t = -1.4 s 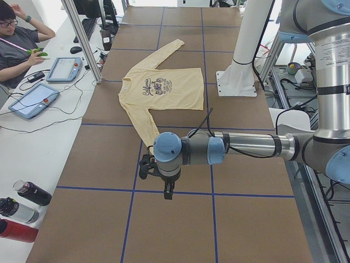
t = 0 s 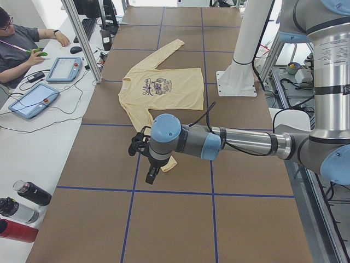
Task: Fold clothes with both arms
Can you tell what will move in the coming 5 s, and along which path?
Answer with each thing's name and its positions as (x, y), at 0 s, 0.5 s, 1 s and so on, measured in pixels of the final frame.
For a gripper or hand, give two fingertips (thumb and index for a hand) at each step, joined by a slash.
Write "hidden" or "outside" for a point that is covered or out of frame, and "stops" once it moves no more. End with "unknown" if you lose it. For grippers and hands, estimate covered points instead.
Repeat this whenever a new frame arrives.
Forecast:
hand on the right: (62, 44)/(66, 47) (61, 45)/(64, 47) (59, 45)/(63, 48) (58, 45)/(61, 48) (56, 44)/(60, 48) (57, 43)/(61, 46) (58, 42)/(62, 44) (58, 41)/(63, 44) (58, 41)/(62, 44) (58, 41)/(62, 44) (56, 40)/(61, 40)
robot's left gripper: (150, 179)/(159, 160) (122, 155)/(137, 141) (110, 145)/(127, 133) stops
robot's right gripper: (180, 4)/outside (174, 2)/outside (169, 5)/(167, 0) (169, 21)/(169, 17) (172, 31)/(173, 28) (175, 40)/(175, 36) (178, 41)/(178, 38) (178, 42)/(178, 39) stops

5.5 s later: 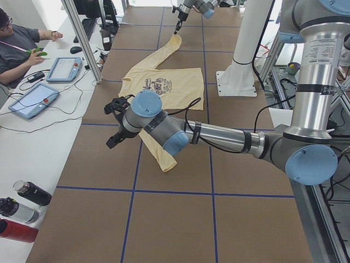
hand on the right: (55, 39)/(61, 37) (58, 41)/(63, 42) (60, 43)/(64, 46) (60, 44)/(64, 47) stops
robot's left gripper: (113, 145)/(129, 133) (113, 145)/(129, 133) (113, 145)/(129, 133) (112, 144)/(128, 132) (112, 145)/(128, 132) (112, 146)/(128, 133) (112, 145)/(127, 132) (112, 145)/(127, 132) (114, 145)/(129, 133) (122, 150)/(136, 137) (141, 160)/(152, 146)
robot's right gripper: (175, 35)/(175, 35) (163, 36)/(163, 36) (151, 43)/(151, 43) (139, 59)/(139, 59) (137, 79)/(137, 79) (136, 87)/(136, 87) (133, 87)/(134, 87) (132, 88)/(134, 82) (133, 75)/(136, 68) (138, 58)/(140, 51) (150, 33)/(149, 28)

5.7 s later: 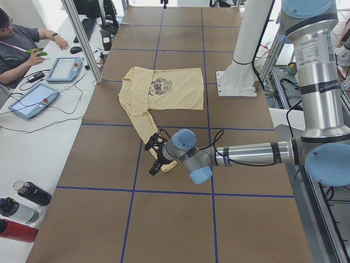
robot's left gripper: (151, 170)/(160, 157) (155, 173)/(163, 161) (157, 172)/(165, 162) (158, 173)/(165, 164) (159, 173)/(164, 166) (161, 169)/(163, 168) (163, 164)/(163, 164) (157, 150)/(157, 150) (144, 123)/(144, 123) (133, 97)/(133, 97) (131, 72)/(131, 72)

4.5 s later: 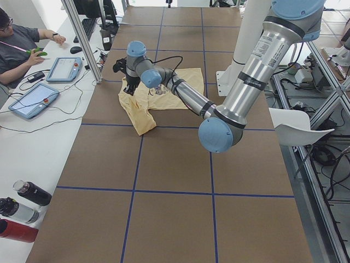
robot's left gripper: (132, 96)/(132, 96) (131, 72)/(131, 72) (133, 54)/(133, 54) (142, 50)/(142, 50) (145, 51)/(145, 51) (143, 53)/(144, 50) (140, 59)/(143, 49) (148, 73)/(152, 63) (159, 88)/(164, 78) (169, 104)/(175, 93) (187, 110)/(190, 99)
robot's right gripper: (170, 9)/(167, 5) (170, 10)/(168, 5) (170, 10)/(168, 6) (171, 10)/(169, 6) (171, 10)/(169, 6) (170, 10)/(168, 6) (170, 10)/(168, 5) (167, 13)/(166, 9) (170, 26)/(170, 24) (183, 41)/(184, 38) (194, 47)/(195, 43)

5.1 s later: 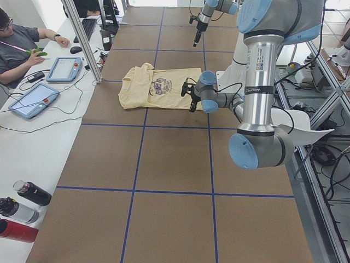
hand on the right: (61, 44)/(66, 47) (61, 43)/(66, 46) (60, 42)/(65, 44) (59, 41)/(64, 44) (57, 42)/(61, 45) (55, 42)/(58, 46) (56, 42)/(59, 45) (60, 41)/(64, 43) (60, 42)/(65, 44) stops
robot's left gripper: (189, 111)/(192, 99) (196, 108)/(197, 100) (197, 108)/(198, 101) (197, 110)/(198, 103) (198, 110)/(199, 104) (200, 110)/(201, 104) (200, 108)/(201, 105) (200, 107)/(200, 107) stops
robot's right gripper: (194, 48)/(195, 43) (194, 48)/(195, 43) (194, 48)/(195, 43) (194, 48)/(195, 44) (195, 48)/(195, 44) (195, 48)/(196, 44) (195, 49)/(196, 44) (195, 50)/(196, 45) (196, 61)/(197, 56) (200, 67)/(200, 62) (200, 70)/(200, 67)

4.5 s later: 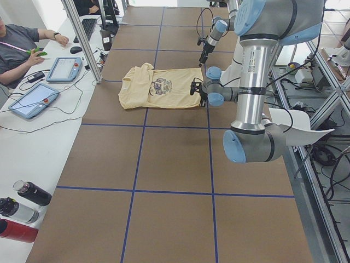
yellow long-sleeved shirt: (160, 88) (160, 88) (160, 88) (160, 88) (160, 87) (171, 83) (180, 80) (178, 83) (176, 85) (174, 86) (173, 86)
robot's left gripper: (200, 105)/(200, 105) (200, 105)/(200, 105) (200, 105)/(200, 105) (200, 105)/(200, 105) (201, 103)/(201, 103) (208, 89)/(208, 89) (224, 72)/(224, 71) (216, 76)/(216, 75) (196, 81)/(196, 80) (180, 84)/(180, 84) (171, 90)/(171, 90)
robot's right gripper: (200, 67)/(200, 62) (200, 71)/(200, 67) (199, 71)/(199, 68) (199, 70)/(199, 69) (198, 68)/(198, 68) (202, 55)/(202, 55) (215, 41)/(215, 41) (205, 44)/(205, 44) (190, 49)/(190, 49) (179, 50)/(179, 50) (170, 53)/(170, 53)

